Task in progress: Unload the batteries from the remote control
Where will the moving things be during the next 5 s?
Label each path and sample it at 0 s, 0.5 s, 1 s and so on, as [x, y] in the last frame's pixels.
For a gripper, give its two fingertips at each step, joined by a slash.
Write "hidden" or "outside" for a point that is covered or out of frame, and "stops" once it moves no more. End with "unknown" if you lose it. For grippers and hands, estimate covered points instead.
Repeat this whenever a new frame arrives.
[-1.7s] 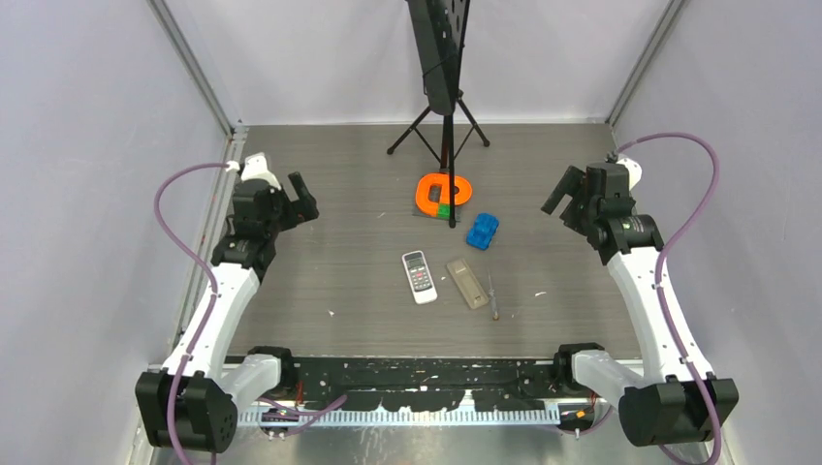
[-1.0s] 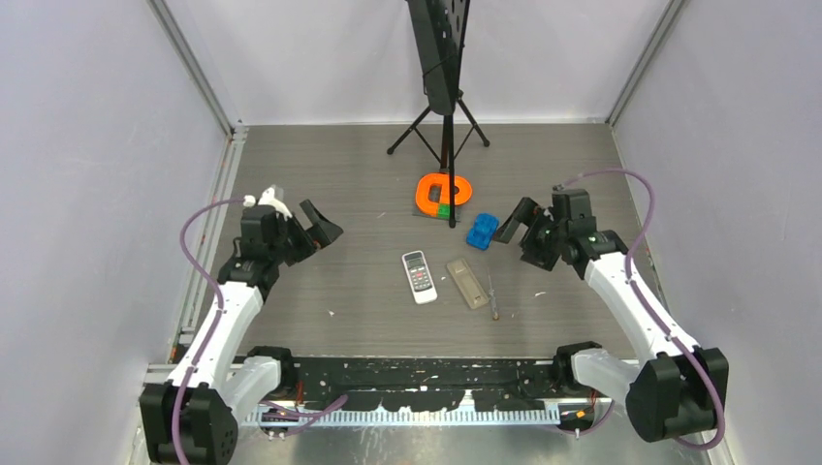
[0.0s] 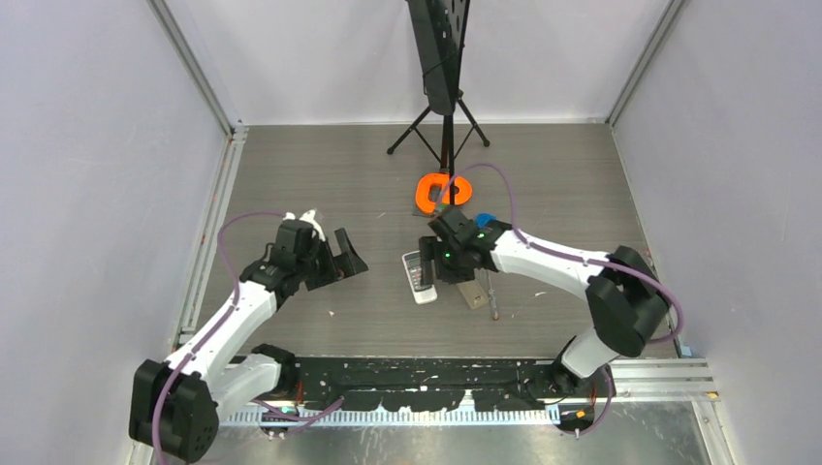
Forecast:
white remote control: [419, 276] [408, 277] [402, 278] [400, 278] [398, 279] hidden [392, 268] [392, 268] [392, 268] hidden hidden
beige remote control: [467, 283] [467, 283] [467, 283] [467, 283] [467, 283] [465, 285] [452, 298] [436, 314] stops
beige battery cover: [470, 288] [470, 288] [470, 288] [470, 288] [470, 288] [467, 290] [455, 304] [441, 319] stops
robot's left gripper: [336, 278]/[366, 267] [323, 273]/[353, 260] [318, 273]/[349, 259] [369, 281]/[401, 283] [414, 306]/[444, 309] [388, 298]/[420, 297] [355, 291]/[390, 288] [352, 286]/[388, 284] [370, 296]/[402, 298] [406, 306]/[434, 310] [404, 292]/[433, 296]
robot's right gripper: [423, 283]/[449, 281] [406, 286]/[431, 281] [404, 275]/[434, 267] [467, 274]/[495, 270] [462, 278]/[485, 275] [454, 285]/[477, 281] [438, 299]/[456, 289] [425, 323]/[437, 305] [435, 301]/[458, 286] [449, 307]/[467, 310] [443, 314]/[465, 318]

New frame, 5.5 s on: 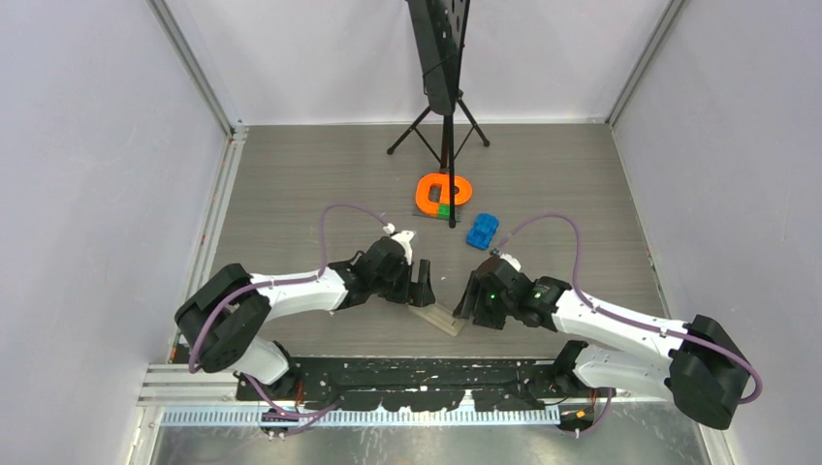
robot's left gripper: [407, 293]/[434, 299] [411, 295]/[432, 301] [401, 306]/[418, 310] [397, 302]/[416, 306] [396, 308]/[414, 309] [398, 311]/[413, 310] stops
robot's right gripper: [455, 314]/[473, 320] [448, 321]/[461, 328] [448, 316]/[461, 321] [443, 285]/[462, 285] [448, 284]/[463, 286] [442, 289]/[455, 291] [438, 300]/[451, 301] stops

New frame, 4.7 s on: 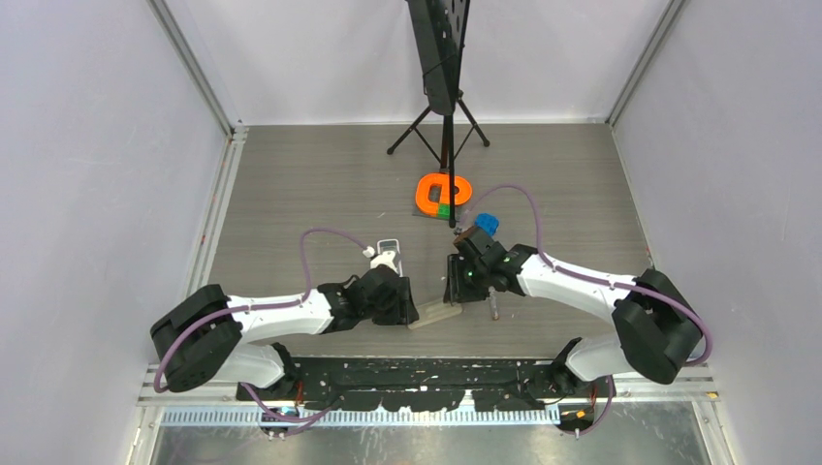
beige battery cover: [441, 310] [441, 310] [441, 310] [441, 310] [439, 308] [438, 307] [444, 293] [438, 291] [436, 284] [437, 269] [438, 262]
robot's right gripper: [446, 300]/[457, 300] [443, 301]/[453, 300] [445, 301]/[455, 300] [445, 303]/[452, 302] [450, 302]/[451, 302] [449, 301]/[450, 301] [442, 286]/[442, 286] [450, 275]/[451, 275] [438, 289]/[446, 292] [428, 285]/[437, 287] [472, 266]/[485, 269]

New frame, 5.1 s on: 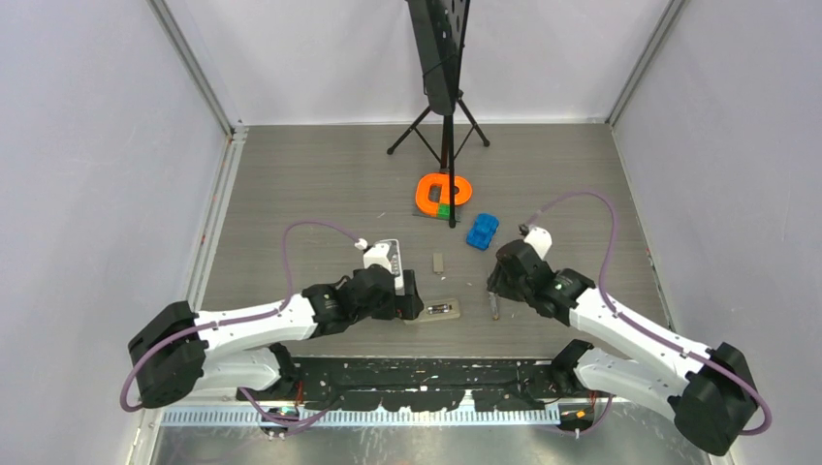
thin clear screwdriver: [492, 297] [492, 297] [489, 295] [480, 292] [455, 295] [433, 305] [428, 310] [427, 311] [419, 309] [406, 283] [415, 271]
robot's left gripper: [387, 302]/[422, 304] [378, 298]/[412, 298] [373, 301]/[408, 300] [371, 303]/[406, 302] [377, 293]/[409, 294] [401, 288]/[420, 290] [414, 288]/[424, 289] [422, 286]/[423, 286] [417, 286]/[417, 286] [394, 266]/[395, 266] [398, 253]/[399, 253]
robot's right gripper: [490, 281]/[503, 284] [494, 302]/[506, 305] [489, 301]/[496, 302] [487, 298]/[490, 298] [455, 303]/[457, 303] [434, 314]/[436, 314] [430, 315]/[432, 315] [430, 315]/[431, 314] [426, 305]/[434, 303] [440, 264]/[454, 271] [427, 257]/[436, 269]

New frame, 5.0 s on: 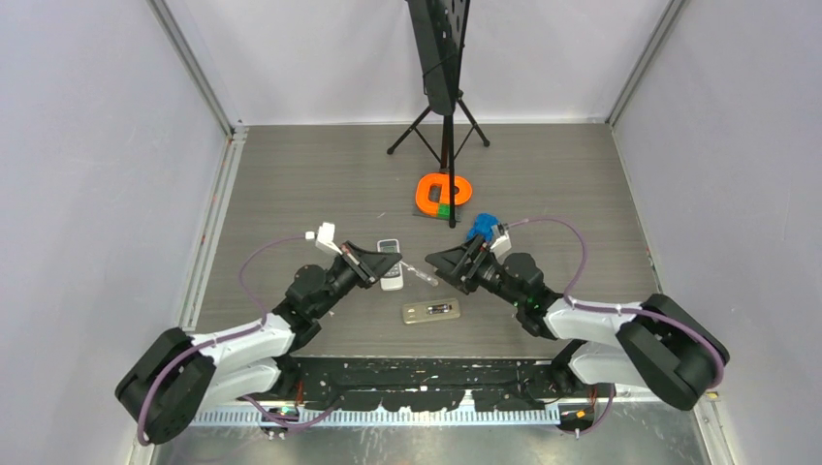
thin clear screwdriver: [415, 271] [417, 263] [416, 259] [416, 258] [415, 257] [414, 257] [413, 255] [412, 255] [413, 255] [423, 249] [471, 271]
robot's left gripper: [398, 254]/[398, 253] [400, 247]/[401, 247] [399, 243]/[399, 243] [399, 243]/[399, 243] [397, 241]/[397, 241] [394, 242]/[394, 241] [394, 239]/[394, 239] [393, 239]/[393, 238] [394, 239]/[394, 239] [392, 253]/[398, 245] [368, 260]/[388, 255]
robot's right gripper: [427, 257]/[436, 270] [418, 256]/[422, 265] [416, 257]/[417, 260] [415, 257]/[416, 260] [414, 255]/[415, 257] [415, 253]/[417, 257] [411, 256]/[413, 259] [412, 255]/[413, 257] [413, 253]/[414, 255] [418, 252]/[420, 253] [458, 269]/[463, 270]

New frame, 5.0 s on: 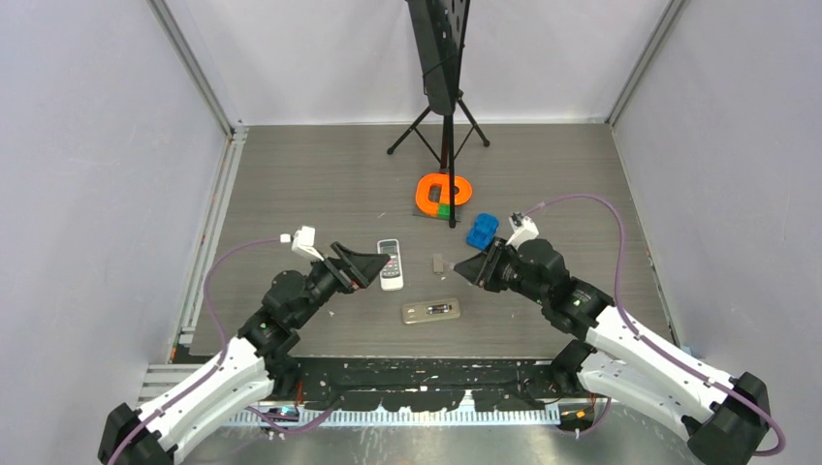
robot's left gripper: [369, 260]/[388, 255] [381, 284]/[411, 285] [389, 303]/[422, 315] [390, 305]/[417, 314] [394, 310]/[418, 315] [396, 313]/[417, 318] stops
robot's right gripper: [457, 267]/[461, 268] [467, 286]/[473, 285] [468, 301]/[474, 301] [460, 299]/[465, 298] stops

